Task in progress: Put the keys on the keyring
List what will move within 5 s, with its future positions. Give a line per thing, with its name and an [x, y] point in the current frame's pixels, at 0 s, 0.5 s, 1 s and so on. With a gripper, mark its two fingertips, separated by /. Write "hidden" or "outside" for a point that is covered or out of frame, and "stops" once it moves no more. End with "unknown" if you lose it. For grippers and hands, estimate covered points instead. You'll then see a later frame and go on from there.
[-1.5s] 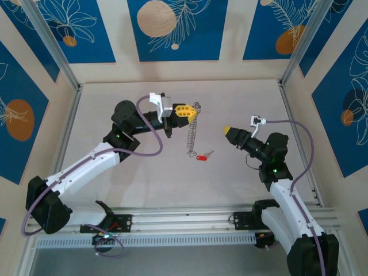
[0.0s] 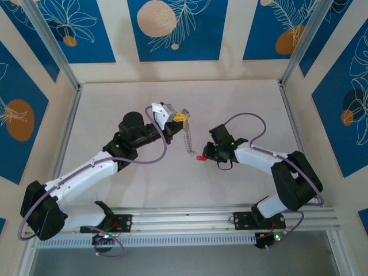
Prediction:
large metal keyring with small rings: [187, 133] [187, 132] [187, 132] [189, 133] [191, 134] [195, 133] [199, 132] stops
key with red tag: [204, 156] [204, 156] [204, 156] [208, 151] [214, 142] [216, 135] [209, 128] [204, 124] stops
robot's left gripper: [186, 117]/[186, 118] [186, 118]/[186, 118] [186, 118]/[186, 118] [186, 118]/[186, 118] [187, 120]/[187, 120] [193, 117]/[193, 117] [197, 117]/[197, 117] [198, 118]/[199, 118] stops
robot's right gripper: [206, 153]/[211, 155] [206, 154]/[209, 155] [206, 154]/[208, 155] [207, 154]/[207, 154] [214, 137]/[214, 137] [217, 127]/[218, 127] [211, 120]/[211, 120] [203, 116]/[203, 115] [208, 112]/[208, 112] [208, 114]/[208, 114] [203, 114]/[204, 114]

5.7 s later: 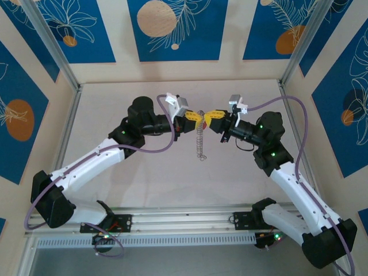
large metal keyring with small rings: [200, 136] [201, 133] [202, 130] [206, 128] [208, 125] [208, 125] [208, 125] [207, 125] [205, 123] [204, 123] [207, 125]
key with red tag: [204, 123] [206, 122] [208, 121] [211, 119] [213, 117] [213, 116] [213, 116] [212, 117] [211, 117] [210, 117] [213, 117]
robot's left gripper: [202, 120]/[202, 120] [202, 119]/[202, 119] [203, 114]/[203, 114] [208, 112]/[208, 112] [209, 107]/[209, 107] [209, 106]/[209, 106] stops
robot's right gripper: [206, 115]/[206, 114] [208, 115]/[208, 115] [210, 118]/[212, 115] [218, 117]/[221, 112] [219, 111]/[221, 108] [218, 109]/[220, 106] [220, 110]/[222, 106] [215, 109]/[216, 107] [215, 108]/[215, 108] [211, 111]/[212, 111] [218, 112]/[220, 109]

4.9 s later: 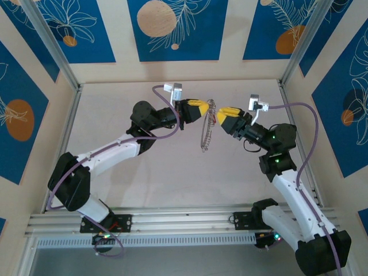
large metal keyring with small rings: [208, 125] [206, 124] [205, 123] [204, 123] [204, 124] [203, 124] [203, 122] [203, 120] [205, 117] [204, 117] [202, 117]
key with red tag: [213, 117] [212, 116] [210, 118] [210, 118] [210, 117] [210, 117] [209, 116] [210, 114] [212, 110] [210, 110] [207, 110]
robot's left gripper: [207, 105]/[207, 105] [207, 105]/[207, 105] [207, 105]/[207, 105] [206, 104]/[206, 104] [189, 94]/[197, 107] [178, 91]/[193, 104] [176, 85]/[193, 97] [177, 83]/[194, 98] [182, 79]/[191, 92] [192, 87]/[194, 94] [195, 95]/[194, 101]
robot's right gripper: [218, 113]/[220, 110] [214, 107]/[216, 104] [211, 106]/[212, 103] [210, 104]/[210, 104] [209, 107]/[210, 107] [211, 107]/[211, 107] [211, 106]/[211, 106] [210, 104]/[211, 104] [211, 100]/[211, 100] [209, 100]/[209, 100] [205, 100]/[205, 99]

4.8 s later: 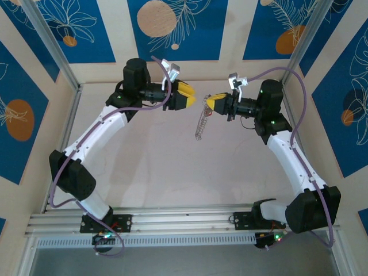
large metal keyring with small rings: [203, 117] [200, 117] [198, 118] [197, 116] [198, 114] [198, 114] [199, 110] [197, 113] [197, 112] [196, 115] [196, 116]
key with red tag: [208, 110] [206, 109] [203, 110] [203, 109] [202, 110] [201, 110] [202, 108] [201, 107] [201, 104] stops
robot's left gripper: [194, 93]/[195, 99] [195, 96]/[195, 101] [197, 99]/[196, 103] [198, 103]/[198, 105] [199, 101]/[199, 103] [199, 101]/[199, 102] [199, 100]/[199, 100] [197, 100]/[197, 100] [196, 95]/[196, 95] stops
robot's right gripper: [207, 101]/[207, 100] [203, 100]/[203, 100] [200, 100]/[200, 99] [200, 100]/[200, 100] [200, 100]/[200, 99] [201, 99]/[201, 98] [201, 98]/[202, 98] [212, 102]/[214, 97] [207, 108]/[210, 103] [201, 106]/[205, 100] [200, 102]/[200, 102]

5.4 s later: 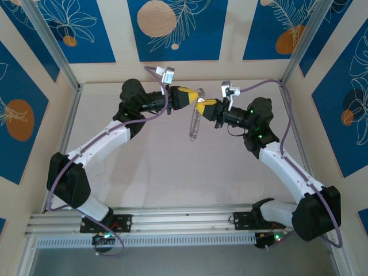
robot's left gripper: [198, 95]/[198, 95] [198, 95]/[198, 95] [198, 95]/[198, 95] [197, 95]/[197, 95] [196, 92]/[196, 92] [196, 92]/[196, 92] [196, 92]/[196, 92] [196, 92]/[196, 92] [196, 92]/[196, 92] [196, 93]/[196, 93] [187, 94]/[191, 100]
robot's right gripper: [197, 104]/[197, 104] [193, 108]/[193, 108] [191, 108]/[192, 106] [204, 110]/[207, 104] [203, 92]/[206, 89] [202, 89]/[203, 87] [203, 91]/[204, 88] [201, 93]/[202, 90] [199, 92]/[199, 92] [200, 92]/[200, 92] [206, 96]/[206, 96]

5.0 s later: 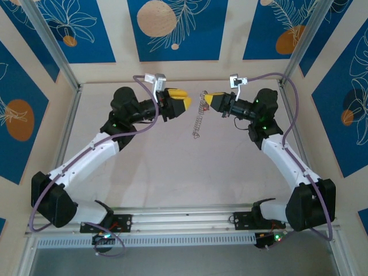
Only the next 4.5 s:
large metal keyring with small rings: [200, 114] [203, 117] [200, 120] [199, 122] [197, 122] [197, 122] [198, 119] stops
robot's left gripper: [187, 94]/[191, 100] [188, 94]/[191, 101] [191, 97]/[193, 104] [194, 99]/[195, 103] [196, 100]/[197, 104] [198, 103]/[198, 104] [200, 102]/[200, 102] [201, 98]/[201, 98] stops
robot's right gripper: [205, 96]/[205, 96] [206, 97]/[206, 97] [204, 101]/[205, 101] [201, 103]/[201, 102] [200, 102]/[200, 102] [200, 102]/[200, 102] [202, 101]/[202, 98] [213, 108]/[215, 104] [205, 110]/[207, 105] [205, 108]/[207, 102]

